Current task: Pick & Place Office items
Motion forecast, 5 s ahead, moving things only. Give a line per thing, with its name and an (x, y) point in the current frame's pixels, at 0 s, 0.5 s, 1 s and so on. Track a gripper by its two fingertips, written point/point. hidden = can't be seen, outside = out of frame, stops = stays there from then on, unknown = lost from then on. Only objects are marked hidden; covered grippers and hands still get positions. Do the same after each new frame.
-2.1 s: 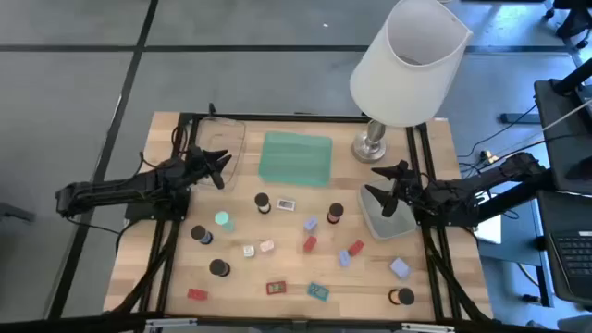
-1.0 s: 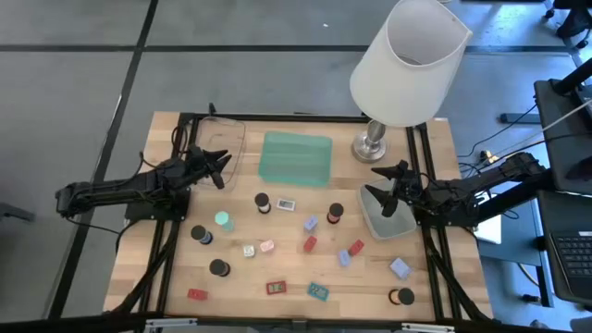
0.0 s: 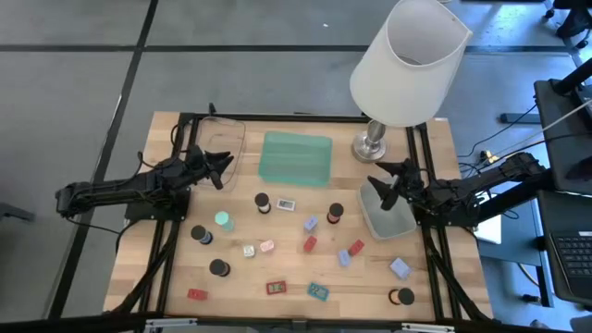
robot's left gripper: (231, 154)/(234, 157) (237, 166)/(238, 171) (239, 171)/(238, 177) (247, 178)/(246, 184) (248, 181)/(247, 188) (248, 176)/(248, 182) (248, 170)/(249, 176) stops
robot's right gripper: (369, 176)/(377, 163) (367, 183)/(374, 166) (369, 183)/(373, 166) (344, 190)/(351, 171) (322, 212)/(326, 190) (329, 223)/(332, 199) (333, 220)/(338, 197) (333, 219)/(338, 198) (329, 222)/(334, 201) (328, 214)/(334, 198) (327, 205)/(332, 194)

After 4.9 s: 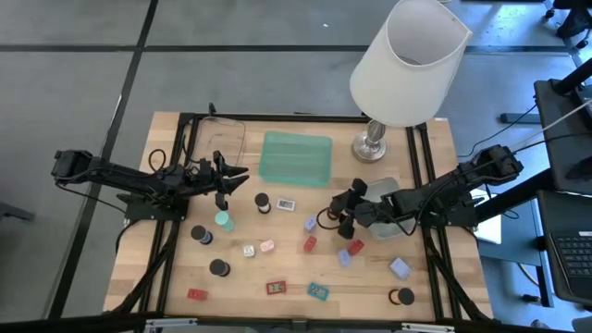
red thread spool: (335, 211) (356, 196) hidden hidden (384, 193) stops
robot's right gripper: (328, 209)/(332, 198) (343, 189)/(352, 180) (375, 181)/(387, 175) (384, 186)/(395, 182) (379, 186)/(391, 182) (379, 188)/(391, 184) (378, 188)/(392, 183) (379, 189)/(392, 183) (377, 189)/(392, 184) (370, 200)/(387, 190) (355, 244)/(357, 221)

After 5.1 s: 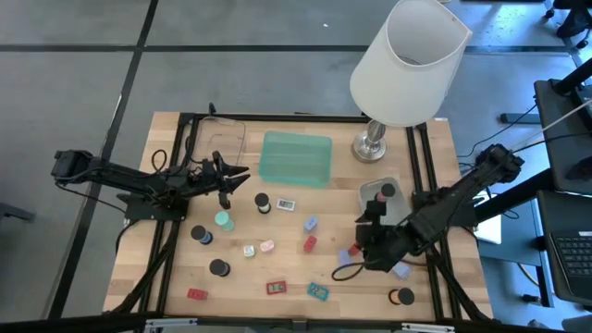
red eraser: (356, 248) hidden (354, 241) hidden (354, 240) hidden hidden hidden (318, 182) (315, 150) (313, 152)
robot's right gripper: (355, 245)/(356, 223) (363, 265)/(358, 244) (358, 263)/(355, 242) (347, 258)/(345, 236) (351, 254)/(345, 233) (357, 248)/(350, 228) (355, 247)/(351, 235) (348, 239)/(347, 231) (317, 182)/(320, 174) (313, 157)/(318, 151) (313, 153)/(318, 148)

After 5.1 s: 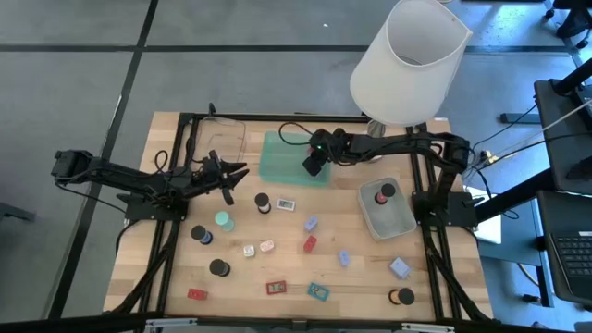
robot's left gripper: (247, 165)/(249, 170) (247, 165)/(249, 170) (247, 165)/(250, 170) (252, 184)/(252, 193) (251, 180)/(251, 192) (251, 181)/(251, 192) (252, 182)/(252, 193) (252, 182)/(252, 193) (252, 183)/(252, 194) (250, 177)/(252, 187) (250, 176)/(252, 186)
robot's right gripper: (313, 154)/(318, 149) (312, 155)/(318, 149) (313, 151)/(321, 143) (319, 165)/(325, 157) (326, 215)/(330, 206) (332, 245)/(343, 238) (338, 255)/(351, 250) (342, 262)/(351, 255) (343, 259)/(347, 254) (318, 203)/(321, 197) (316, 165)/(321, 160)

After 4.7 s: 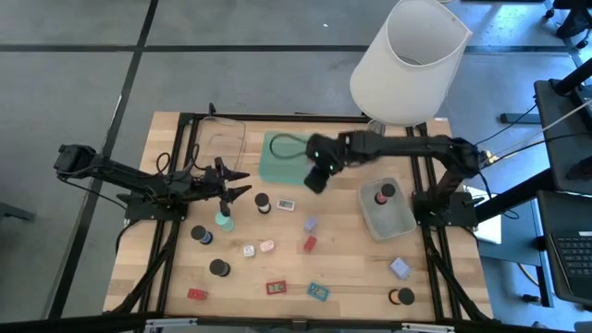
robot's right gripper: (313, 174)/(318, 168) (317, 169)/(321, 164) (318, 169)/(322, 164) (318, 168)/(325, 158) (329, 178)/(336, 165) (367, 236)/(375, 222) (363, 261)/(371, 247) (390, 263)/(403, 248) (399, 271)/(410, 255) (395, 274)/(405, 259) (394, 271)/(404, 256)

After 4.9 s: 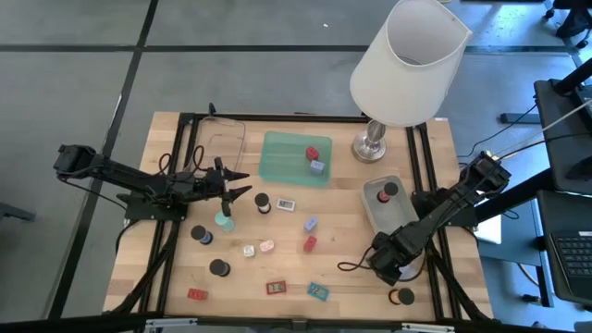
large purple eraser: (400, 268) (399, 266) (379, 247) (360, 228) (326, 195) (300, 176) (278, 160) (278, 158) (277, 157) (276, 159) (277, 162)
robot's left gripper: (250, 176)/(252, 186) (250, 176)/(252, 186) (250, 176)/(252, 186) (250, 176)/(252, 186) (250, 176)/(252, 186) (249, 173)/(251, 185) (248, 167)/(252, 180) (266, 155)/(273, 171) (272, 151)/(279, 162) (274, 155)/(279, 162) (280, 159)/(284, 166)
robot's right gripper: (394, 271)/(404, 255) (395, 270)/(403, 258) (390, 272)/(396, 261) (360, 238)/(367, 227) (311, 191)/(319, 179) (276, 172)/(284, 161) (271, 166)/(278, 156) (271, 160)/(279, 152) (271, 161)/(279, 152) (271, 162)/(280, 151) (291, 171)/(302, 155)

